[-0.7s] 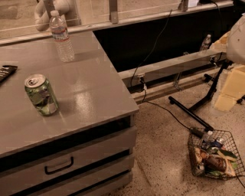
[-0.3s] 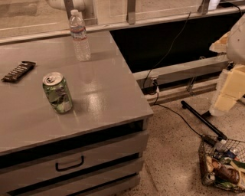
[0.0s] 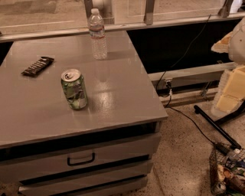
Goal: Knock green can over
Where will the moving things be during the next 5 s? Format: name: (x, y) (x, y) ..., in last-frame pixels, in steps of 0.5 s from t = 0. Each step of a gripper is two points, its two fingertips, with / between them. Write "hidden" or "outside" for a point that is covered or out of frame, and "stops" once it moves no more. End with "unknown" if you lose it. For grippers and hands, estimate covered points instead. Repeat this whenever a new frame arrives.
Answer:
green soda can: (75, 90) (92, 93) (97, 94) stops
robot gripper: (216, 114)/(212, 48) (215, 113)/(211, 48) (214, 113)/(211, 47) (208, 111)/(208, 47) (189, 107)/(199, 45) (167, 107)/(181, 49) (145, 107)/(162, 53) (124, 107)/(144, 54) (117, 107)/(139, 53) (109, 110)/(132, 58) (101, 115)/(124, 64)

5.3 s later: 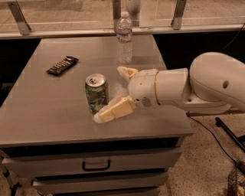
green soda can: (97, 94) (97, 94) (96, 95) (94, 96) (91, 97) (91, 94) (94, 87) (103, 75) (114, 64) (121, 67) (128, 70)
robot gripper: (95, 119)/(118, 69) (89, 118)/(113, 69) (84, 115)/(104, 73) (79, 110)/(94, 79) (75, 106)/(84, 85) (76, 102)/(84, 82) (79, 96)/(86, 77) (90, 85)/(95, 66) (104, 78)/(105, 57) (115, 81)/(112, 61) (125, 85)/(119, 65)

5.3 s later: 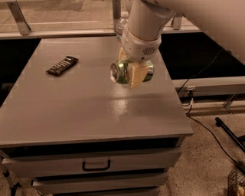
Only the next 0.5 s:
green soda can: (132, 72) (131, 82)
robot gripper: (132, 87)/(123, 68) (134, 98)/(122, 79)

